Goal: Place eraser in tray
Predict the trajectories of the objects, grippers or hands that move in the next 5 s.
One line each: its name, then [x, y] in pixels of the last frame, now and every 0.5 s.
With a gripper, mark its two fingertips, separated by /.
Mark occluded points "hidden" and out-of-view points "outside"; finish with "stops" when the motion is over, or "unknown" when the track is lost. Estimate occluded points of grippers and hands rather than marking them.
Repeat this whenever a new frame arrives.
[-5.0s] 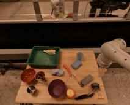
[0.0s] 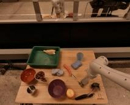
robot's right gripper: [89, 82]/[85, 70] [88, 80]/[84, 70] [89, 82]/[84, 70] [88, 80]/[84, 70] [88, 81]/[84, 71] [87, 80]/[83, 69] [87, 81]/[82, 69] [86, 81]/[82, 70] [84, 81]/[79, 69] [82, 81]/[78, 69] [79, 81]/[74, 68]

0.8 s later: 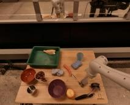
robot's right gripper: [89, 82]/[84, 70] [89, 81]/[84, 70] [88, 80]/[84, 72] [88, 81]/[83, 69] [88, 81]/[83, 69] [85, 81]/[81, 69] [87, 81]/[82, 69] [82, 80]/[78, 70] [80, 81]/[75, 68] [78, 81]/[73, 68] [82, 81]/[77, 68]

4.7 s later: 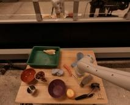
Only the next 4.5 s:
gray rectangular eraser: [87, 80] [86, 78] [84, 77] [83, 75] [82, 73] [81, 72] [80, 70] [78, 68] [77, 67] [76, 65]
robot's right gripper: [78, 81]/[73, 68] [86, 81]/[80, 68] [89, 82]/[82, 69] [87, 82]/[81, 73] [86, 81]/[82, 74] [85, 77]/[83, 74] [85, 74]/[82, 70] [82, 70]/[81, 68] [79, 68]/[78, 67] [75, 65]/[74, 63]

